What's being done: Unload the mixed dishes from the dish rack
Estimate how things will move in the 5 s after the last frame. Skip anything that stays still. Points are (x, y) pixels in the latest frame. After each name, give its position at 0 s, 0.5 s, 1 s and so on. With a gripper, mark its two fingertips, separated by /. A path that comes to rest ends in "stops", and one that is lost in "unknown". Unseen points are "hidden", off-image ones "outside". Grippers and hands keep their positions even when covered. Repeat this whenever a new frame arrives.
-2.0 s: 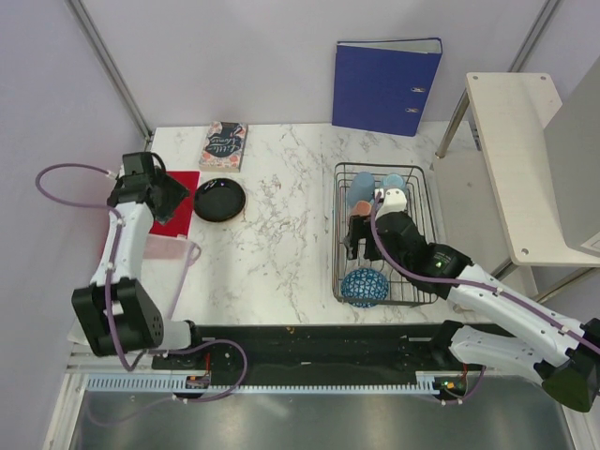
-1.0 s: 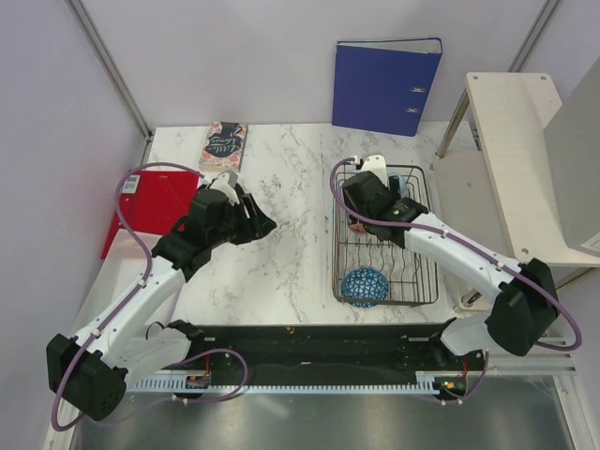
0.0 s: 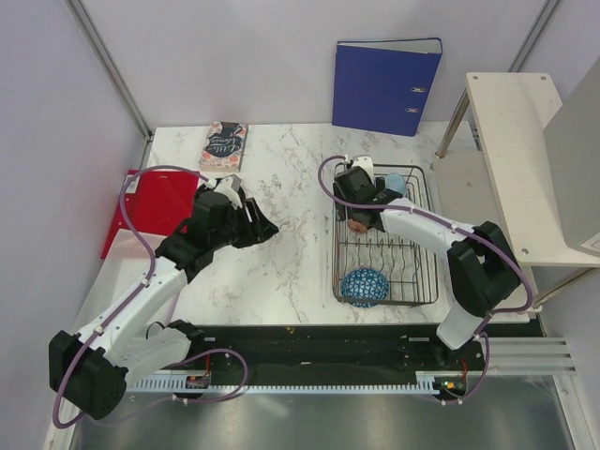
pink mug: (359, 217) (360, 217) (361, 217) (343, 201) (315, 201) (299, 208) (290, 218) (262, 205) (262, 181) (253, 182) (252, 181)
robot's left gripper: (262, 232)/(277, 228) (262, 235)/(278, 231) (262, 235)/(278, 232) (267, 224)/(281, 220) (284, 213)/(291, 214) (290, 213)/(294, 214) (291, 219)/(292, 219) (269, 195)/(271, 194) (272, 174)/(274, 174) (265, 181)/(267, 180) (259, 182)/(268, 180)
robot's right gripper: (347, 210)/(375, 207) (352, 212)/(374, 210) (355, 208)/(378, 207) (340, 188)/(361, 189) (313, 194)/(323, 197) (290, 206)/(298, 208) (291, 201)/(308, 203) (338, 188)/(370, 193) (345, 203)/(378, 206) (347, 208)/(380, 210) (344, 211)/(377, 212)

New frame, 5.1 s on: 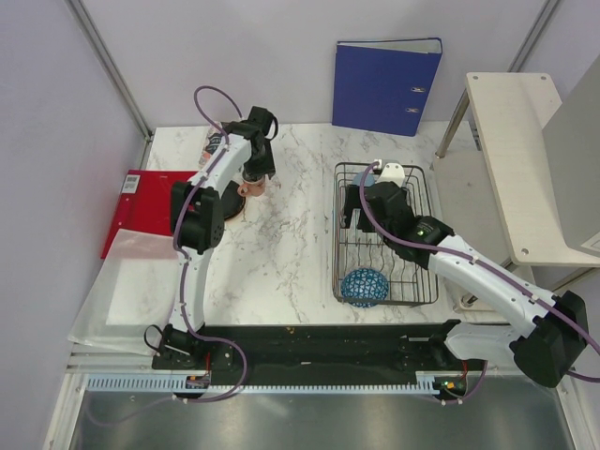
light blue mug: hidden hidden (390, 194) (387, 198) (388, 198) (392, 205) (375, 202) (351, 198) (335, 198) (331, 213) (326, 214)
robot's left gripper: (258, 181)/(270, 179) (252, 151)/(281, 142) (277, 208)/(307, 205) (267, 214)/(297, 212) (268, 219)/(298, 216) (269, 220)/(298, 217) (276, 220)/(304, 216) (306, 215)/(322, 214) (310, 209)/(319, 208) (309, 199)/(313, 198) (316, 206)/(317, 206)
robot's right gripper: (344, 211)/(377, 212) (363, 196)/(397, 201) (381, 182)/(412, 190) (382, 183)/(412, 191) (386, 186)/(412, 193) (389, 192)/(415, 200) (389, 176)/(416, 188) (352, 189)/(364, 200) (342, 189)/(345, 195) (336, 205)/(339, 208) (330, 206)/(333, 209)

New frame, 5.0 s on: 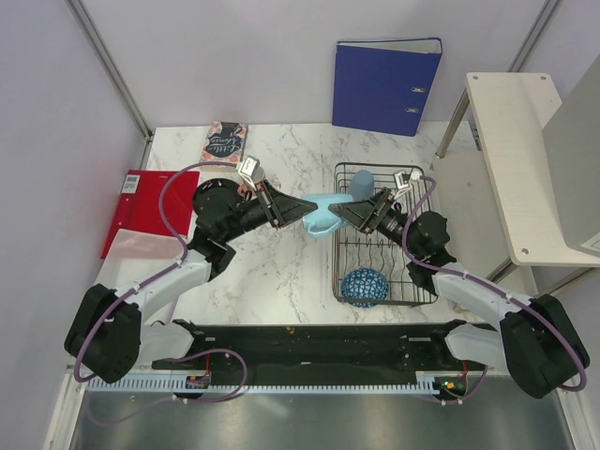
light blue mug: (326, 214) (326, 210) (290, 196) (281, 179) (284, 169) (283, 176) stops
robot's left gripper: (316, 206)/(317, 206) (318, 202)/(318, 202) (283, 187)/(283, 187) (280, 163)/(280, 163) (294, 161)/(294, 161) (294, 175)/(294, 175) (286, 170)/(305, 172) (283, 137)/(317, 137) (274, 197)/(308, 201) (261, 205)/(295, 208) (261, 210)/(295, 212)
robot's right gripper: (330, 206)/(333, 209) (327, 202)/(339, 207) (351, 195)/(374, 203) (359, 204)/(385, 212) (360, 206)/(387, 214) (360, 209)/(387, 217) (360, 209)/(387, 218) (360, 196)/(390, 204) (356, 180)/(387, 186) (354, 186)/(381, 189) (358, 187)/(379, 189)

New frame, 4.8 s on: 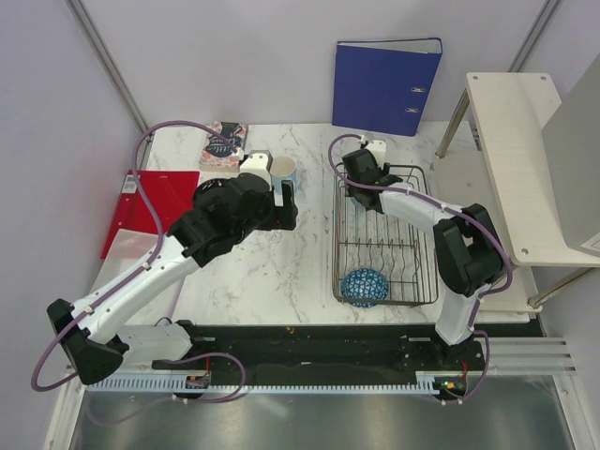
blue tumbler: (361, 189) (353, 194) (345, 198) (335, 201) (329, 205) (310, 190) (276, 157) (253, 142) (273, 153) (279, 160) (281, 165)
robot's left gripper: (261, 207)/(295, 209) (262, 210)/(296, 212) (284, 217)/(311, 219) (299, 209)/(311, 213) (312, 212)/(321, 214) (320, 213)/(320, 213) (265, 128)/(265, 128) (267, 142)/(267, 142) (288, 153)/(288, 153) (288, 157)/(291, 157) (277, 149)/(299, 148)
robot's right gripper: (358, 187)/(378, 189) (358, 180)/(381, 182) (348, 198)/(366, 203) (336, 205)/(341, 209) (333, 208)/(333, 209) (330, 209)/(333, 212) (352, 197)/(377, 205) (356, 216)/(383, 223) (353, 225)/(380, 231) stops

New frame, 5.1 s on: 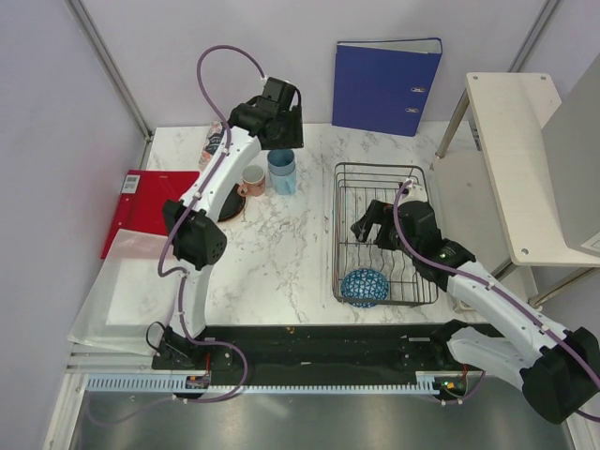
blue patterned bowl: (365, 287) (365, 287) (365, 287) (365, 287) (363, 287) (365, 294) (365, 291) (368, 253) (343, 224) (322, 215) (319, 221)
robot's left gripper: (277, 147)/(299, 145) (347, 197)/(368, 207) (335, 261)/(348, 280) (350, 260)/(358, 279) (354, 265)/(356, 269) (358, 273)/(359, 276) (360, 269)/(361, 271) (361, 238)/(362, 239) (314, 162)/(315, 162) (305, 218)/(307, 218) (302, 224)/(303, 224)
robot's right gripper: (354, 226)/(382, 232) (375, 229)/(406, 233) (395, 217)/(425, 225) (399, 221)/(428, 228) (396, 223)/(425, 230) (395, 223)/(424, 230) (395, 224)/(424, 231) (395, 224)/(424, 231) (396, 206)/(426, 215) (362, 200)/(391, 205) (329, 212)/(357, 211)

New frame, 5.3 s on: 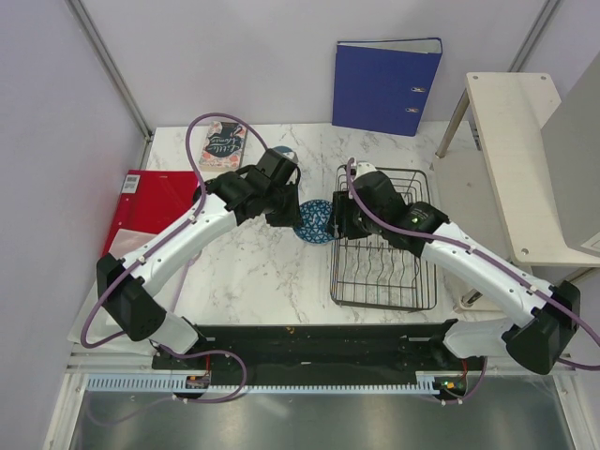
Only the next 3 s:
blue patterned bowl: (317, 221) (309, 230) (269, 232) (261, 242) (257, 234) stops
robot's left gripper: (300, 224)/(301, 224) (275, 219)/(296, 218) (211, 216)/(247, 207) (175, 239)/(209, 224) (176, 252)/(209, 238) (180, 253)/(213, 239) (194, 249)/(227, 237)
robot's right gripper: (327, 228)/(342, 226) (326, 227)/(326, 227) (286, 226)/(286, 226) (276, 237)/(276, 237) (275, 228)/(275, 228) (271, 234)/(293, 229) (279, 202)/(308, 195)

